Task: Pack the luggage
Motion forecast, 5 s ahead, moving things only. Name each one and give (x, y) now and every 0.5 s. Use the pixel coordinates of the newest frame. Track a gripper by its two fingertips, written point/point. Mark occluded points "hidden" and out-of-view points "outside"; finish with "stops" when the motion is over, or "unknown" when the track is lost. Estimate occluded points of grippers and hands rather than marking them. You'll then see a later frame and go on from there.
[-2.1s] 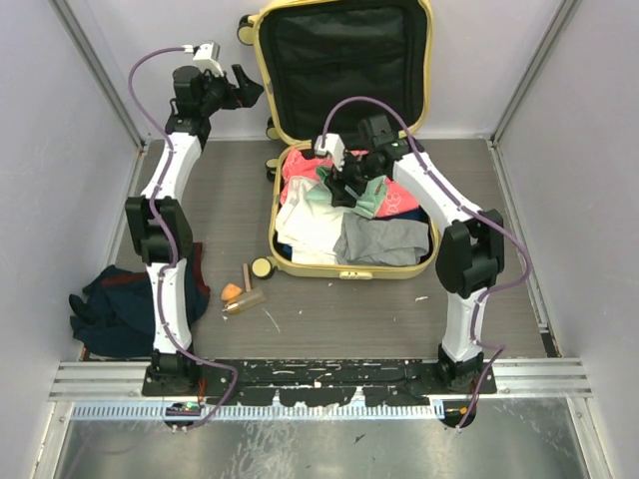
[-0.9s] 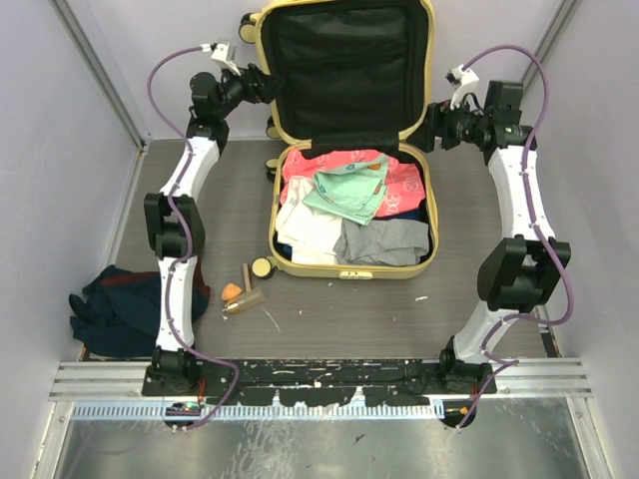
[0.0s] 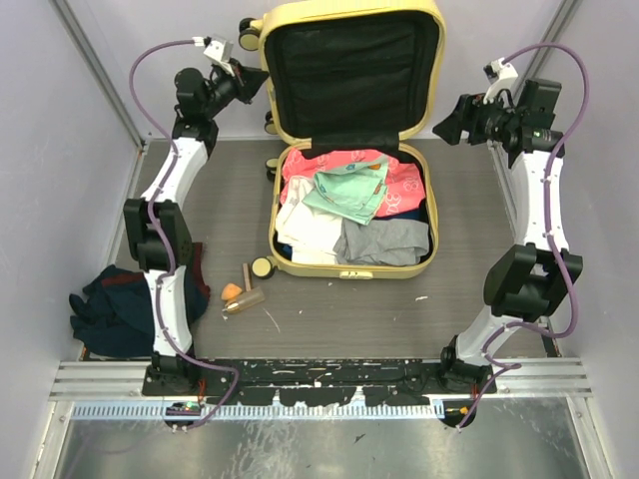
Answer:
yellow hard-shell suitcase: (350, 140) (354, 169) (357, 199) stops
robot's left gripper: (268, 72)/(269, 72) (263, 125)/(264, 126) (262, 229)/(262, 230) (237, 241)/(244, 255) (239, 229)/(254, 231) (255, 235)/(271, 234) (247, 225)/(265, 224) (243, 204)/(256, 229) (270, 231)/(274, 259) (271, 233)/(273, 249) (268, 225)/(270, 241)
robot's right gripper: (433, 130)/(455, 125) (446, 144)/(468, 140) (455, 217)/(477, 211) (455, 239)/(472, 235) (442, 255)/(452, 250) (430, 264)/(434, 259) (422, 261)/(427, 250) (431, 255)/(442, 242) (431, 252)/(448, 239) (407, 262)/(417, 246) (383, 291)/(385, 281)

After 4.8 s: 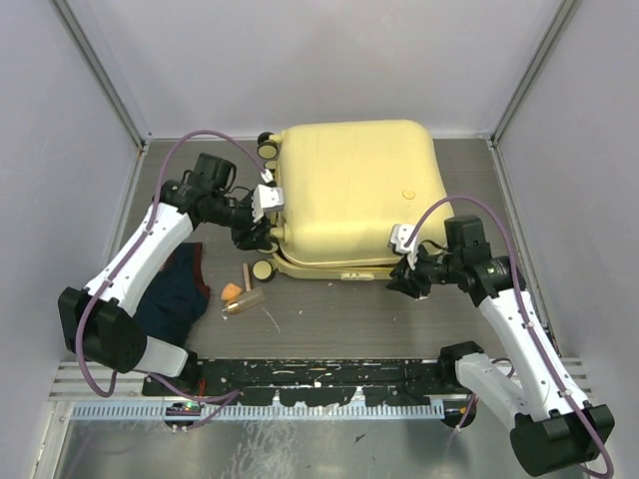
yellow hard-shell suitcase: (357, 200) (356, 200) (356, 198) (356, 190) (356, 183) stops
robot's left gripper: (270, 228)/(272, 244) (262, 229)/(264, 245) (263, 231)/(264, 246) (270, 230)/(271, 246) (300, 233)/(304, 249) (306, 235)/(312, 249) (302, 234)/(307, 249) (293, 233)/(299, 248) (272, 215)/(283, 237) (234, 154)/(252, 172) (248, 144)/(258, 158)
robot's right gripper: (386, 285)/(389, 275) (366, 306)/(367, 292) (355, 311)/(357, 295) (373, 286)/(379, 275) (412, 237)/(420, 231) (409, 230)/(424, 226) (398, 252)/(409, 256) (396, 249)/(405, 256) (399, 250)/(406, 255) stops

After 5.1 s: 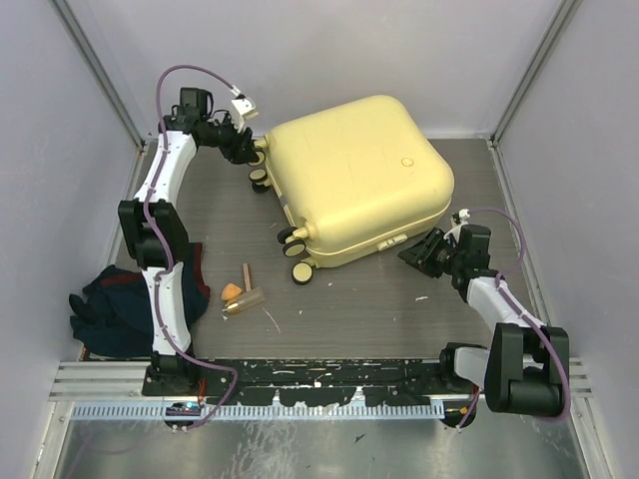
yellow hard-shell suitcase: (354, 183) (352, 189) (355, 189) (358, 189) (360, 189) (364, 188) (371, 187) stops
robot's left gripper: (253, 147)/(259, 157) (249, 168)/(255, 178) (263, 206)/(275, 217) (222, 187)/(238, 193) (254, 223)/(261, 223) (282, 242)/(286, 243) (292, 244)/(300, 248) (265, 194)/(277, 201) (288, 204)/(297, 212) (272, 217)/(281, 228) (286, 217)/(294, 225)
robot's right gripper: (400, 254)/(407, 260) (402, 245)/(408, 250) (427, 217)/(433, 221) (439, 207)/(449, 212) (436, 219)/(446, 226) (434, 207)/(444, 212) (438, 161)/(450, 165) (444, 183)/(458, 189) (446, 175)/(460, 178) (463, 186)/(480, 194) (453, 179)/(463, 183)

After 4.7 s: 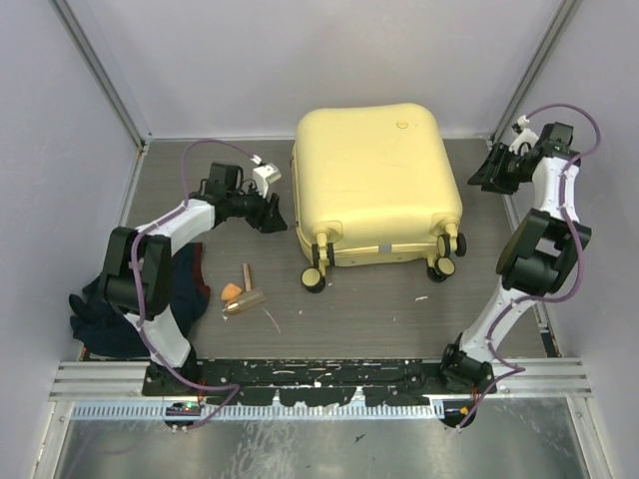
yellow hard-shell suitcase: (376, 188) (376, 188) (366, 192) (350, 197) (349, 198) (349, 198) (350, 199) (352, 194) (347, 186) stops
robot's left gripper: (279, 218)/(288, 226) (291, 219)/(298, 226) (310, 260)/(316, 268) (280, 239)/(292, 253) (219, 182)/(236, 181) (232, 163)/(244, 157) (253, 174)/(261, 172) (256, 200)/(263, 200) (262, 233)/(270, 232) (236, 201)/(251, 197) (248, 209)/(265, 205)
robot's right gripper: (467, 183)/(479, 188) (432, 179)/(442, 181) (406, 158)/(417, 156) (432, 120)/(450, 118) (457, 202)/(473, 206) (431, 263)/(437, 270) (418, 251)/(421, 255) (423, 214)/(428, 219) (406, 165)/(414, 169) (465, 144)/(489, 149) (462, 204)/(483, 203)

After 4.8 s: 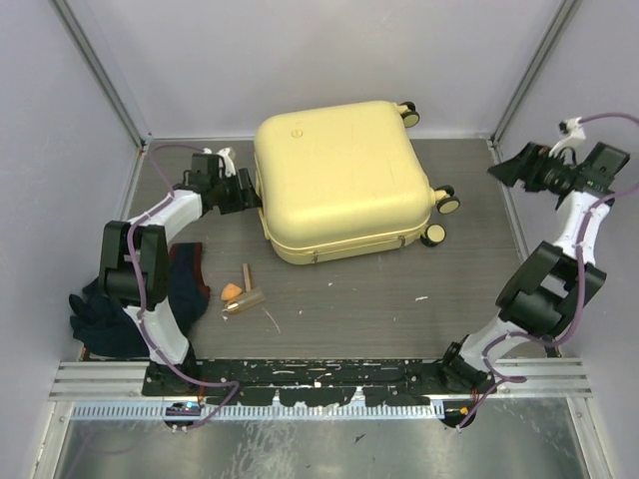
yellow hard-shell suitcase: (345, 183) (345, 183) (345, 183) (345, 183) (345, 185) (344, 186) (343, 185) (338, 178) (332, 175) (323, 176) (313, 180)
robot's left gripper: (246, 207)/(262, 203) (251, 212)/(267, 208) (253, 214)/(267, 211) (255, 216)/(267, 213) (260, 216)/(262, 216) (255, 218)/(256, 218) (253, 213)/(254, 213) (252, 203)/(254, 203) (250, 194)/(251, 194) (218, 180)/(241, 180) (190, 125)/(220, 133)
robot's right gripper: (488, 169)/(509, 170) (422, 242)/(439, 239) (394, 254)/(405, 252) (390, 244)/(393, 244) (399, 246)/(400, 246) (423, 246)/(424, 246) (430, 229)/(431, 229) (425, 216)/(425, 215) (412, 192)/(412, 192) (398, 195)/(398, 195) (381, 210)/(381, 210)

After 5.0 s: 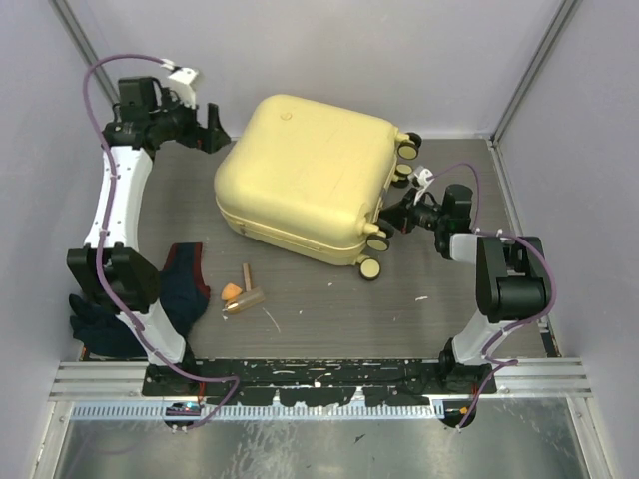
yellow hard-shell suitcase: (312, 181) (306, 183) (304, 185) (304, 185) (309, 185) (320, 189) (324, 191) stops
robot's left gripper: (203, 126)/(231, 138) (331, 214)/(321, 251) (354, 231)/(332, 265) (359, 248)/(346, 265) (353, 255)/(341, 269) (335, 270)/(321, 282) (329, 272)/(314, 284) (329, 271)/(314, 283) (322, 257)/(297, 286) (246, 194)/(265, 218) (237, 206)/(256, 197)
robot's right gripper: (378, 213)/(378, 212) (361, 227)/(362, 226) (359, 227)/(360, 227) (362, 226)/(362, 226) (383, 219)/(384, 219) (412, 225)/(412, 225) (424, 223)/(424, 222) (426, 205)/(427, 205) (416, 204)/(417, 204) stops

